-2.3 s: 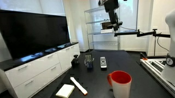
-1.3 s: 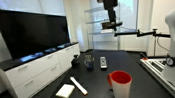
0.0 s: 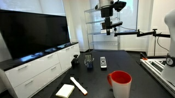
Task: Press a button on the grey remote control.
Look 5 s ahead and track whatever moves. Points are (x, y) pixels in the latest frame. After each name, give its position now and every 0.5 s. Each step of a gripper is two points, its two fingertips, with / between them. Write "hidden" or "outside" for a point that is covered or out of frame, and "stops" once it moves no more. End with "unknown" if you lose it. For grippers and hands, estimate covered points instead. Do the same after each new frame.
gripper: (108, 34)/(108, 35) (108, 37)/(107, 39) (108, 38)/(107, 40) (107, 39)/(106, 41) (106, 40)/(106, 40) (104, 43)/(104, 43) (104, 46)/(104, 46) (104, 46)/(104, 46) (104, 47)/(104, 47) (105, 52)/(105, 52) (104, 53)/(104, 53)

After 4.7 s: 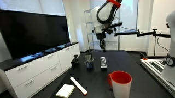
gripper: (105, 52)/(105, 52) (104, 54)/(104, 54) (103, 54)/(103, 54) (102, 55)/(102, 55) (102, 57)/(102, 57) (103, 58)/(103, 58) (104, 59)/(104, 59) (104, 59)/(104, 59) stops

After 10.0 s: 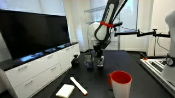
gripper: (101, 60)/(100, 60) (100, 60)/(100, 60) (100, 60)/(100, 60) (100, 60)/(100, 60) (100, 60)/(100, 60) (100, 60)/(100, 60) (102, 59)/(102, 60) (102, 58)/(102, 58) (104, 52)/(104, 52) (107, 44)/(107, 44) (108, 43)/(108, 43)

